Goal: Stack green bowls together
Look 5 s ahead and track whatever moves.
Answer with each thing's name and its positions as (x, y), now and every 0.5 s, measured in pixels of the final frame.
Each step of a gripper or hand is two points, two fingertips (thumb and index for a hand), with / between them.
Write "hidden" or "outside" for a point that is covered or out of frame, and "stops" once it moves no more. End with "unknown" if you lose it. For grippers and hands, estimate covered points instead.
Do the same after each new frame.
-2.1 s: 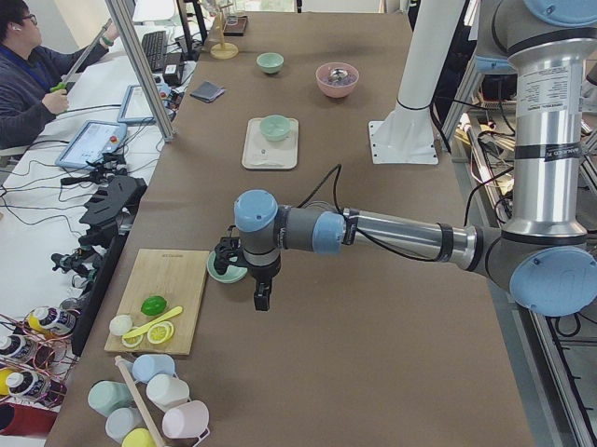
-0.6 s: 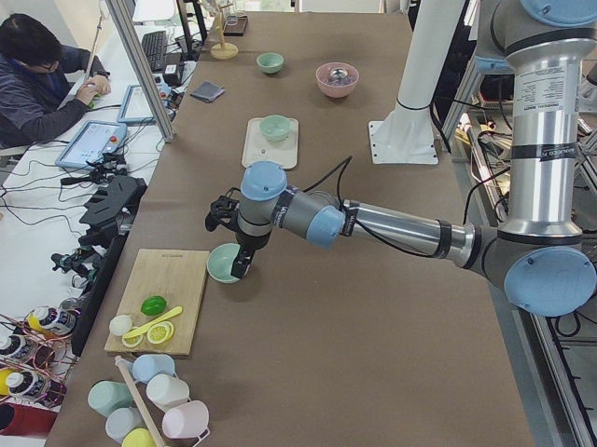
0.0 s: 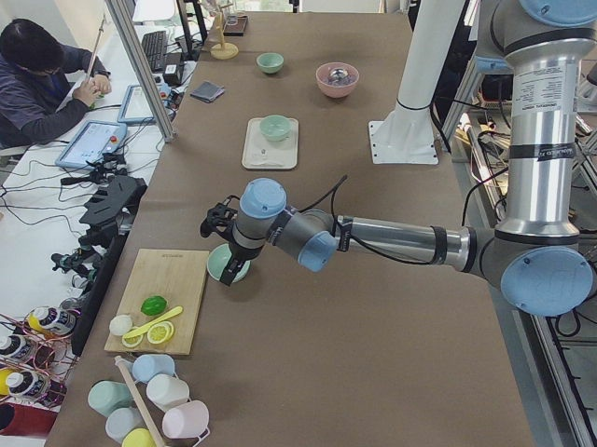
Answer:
light green bowl: (228, 264) (228, 264) (228, 264) (228, 264) (228, 264) (232, 246) (239, 214) (247, 182) (258, 154) (270, 126) (275, 115)
hand on the left: (91, 80)/(96, 85) (90, 82)/(95, 87) (89, 85)/(94, 89) (91, 84)/(97, 89) (93, 83)/(100, 89) (95, 85)/(101, 91) (95, 89)/(102, 95) stops
robot's left gripper: (228, 281)/(245, 255) (213, 295)/(229, 269) (216, 288)/(228, 266) (222, 290)/(227, 280) (222, 287)/(226, 280) (223, 280)/(224, 279) (229, 248)/(229, 247) (246, 199)/(246, 198) (278, 148)/(278, 147) (281, 128)/(281, 127) (276, 128)/(276, 127)
robot's right gripper: (292, 12)/(288, 3) (293, 21)/(289, 13) stops

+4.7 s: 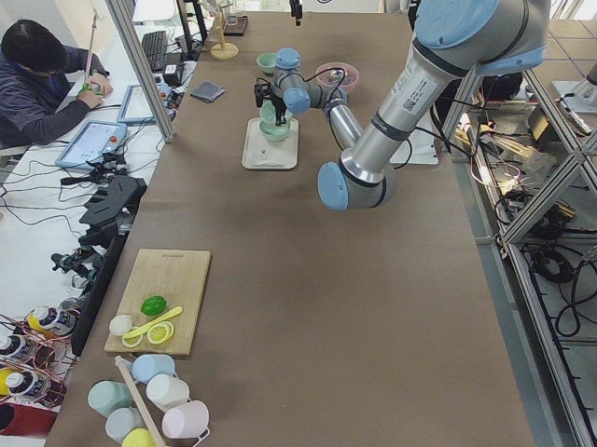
light green bowl: (275, 113) (274, 117) (274, 121) (275, 122) stops
robot's left gripper: (278, 127)/(278, 126) (275, 130)/(275, 129) (276, 132)/(276, 131) (277, 134)/(277, 133) (278, 135)/(278, 134) (278, 136)/(278, 135) (278, 136)/(278, 136) (278, 137)/(277, 133) (274, 137)/(274, 120) (252, 184)/(260, 165) (253, 261)/(263, 239)
robot's right gripper: (295, 25)/(291, 16) (295, 25)/(291, 16) (295, 25)/(291, 16) (295, 25)/(291, 16) (296, 25)/(291, 16) (296, 25)/(291, 16) (296, 25)/(291, 16) (296, 25)/(291, 16) (295, 25)/(291, 16) (292, 24)/(288, 15) (278, 27)/(276, 18)

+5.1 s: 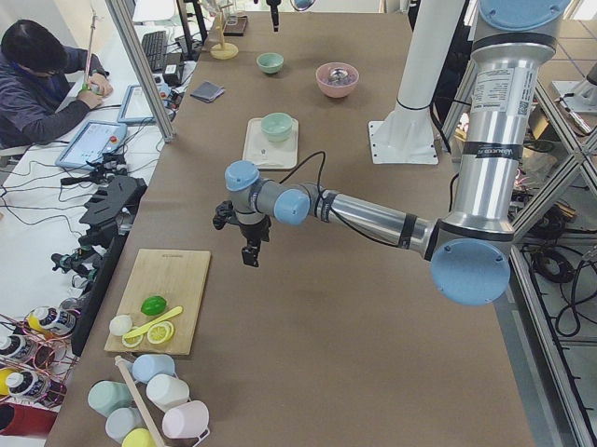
light green bowl: (270, 63) (270, 63) (270, 63) (270, 63) (270, 63) (269, 64) (269, 64) (269, 66) (266, 76) (263, 86) (265, 96)
robot's right gripper: (273, 31)/(272, 22) (266, 49)/(266, 41) (268, 54)/(269, 47) (269, 56)/(269, 50) (268, 55)/(269, 52) (269, 56)/(269, 54) (268, 56)/(269, 54) (267, 55)/(267, 54) (258, 56)/(258, 56) (256, 72)/(256, 72) (264, 91)/(264, 91)

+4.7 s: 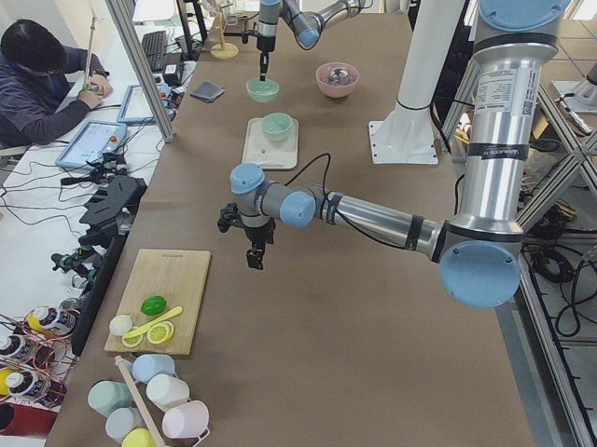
light green bowl: (262, 90) (267, 101) (273, 112) (276, 118) stops
robot's left gripper: (260, 268)/(270, 245) (261, 271)/(271, 247) (262, 271)/(272, 248) (262, 271)/(272, 248) (263, 272)/(273, 248) (263, 272)/(273, 248) (263, 272)/(273, 248) (263, 272)/(273, 249) (264, 274)/(274, 250) (264, 287)/(274, 261) (264, 319)/(277, 289)
robot's right gripper: (259, 81)/(259, 81) (268, 98)/(268, 97) (272, 105)/(272, 104) (273, 107)/(273, 107) (273, 109)/(273, 109) (274, 111)/(274, 111) (275, 112)/(275, 111) (276, 113)/(276, 111) (272, 111)/(273, 101) (269, 99)/(270, 89) (269, 81)/(267, 71)

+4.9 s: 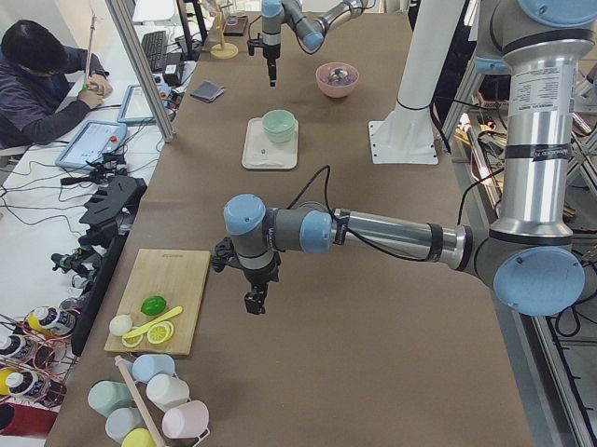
robot's left gripper: (262, 311)/(275, 282) (273, 330)/(285, 299) (280, 336)/(291, 304) stops
robot's right gripper: (270, 86)/(268, 76) (272, 57)/(269, 47) (288, 25)/(288, 15) (301, 10)/outside (302, 6)/outside (302, 5)/outside (302, 6)/outside (302, 9)/outside stops

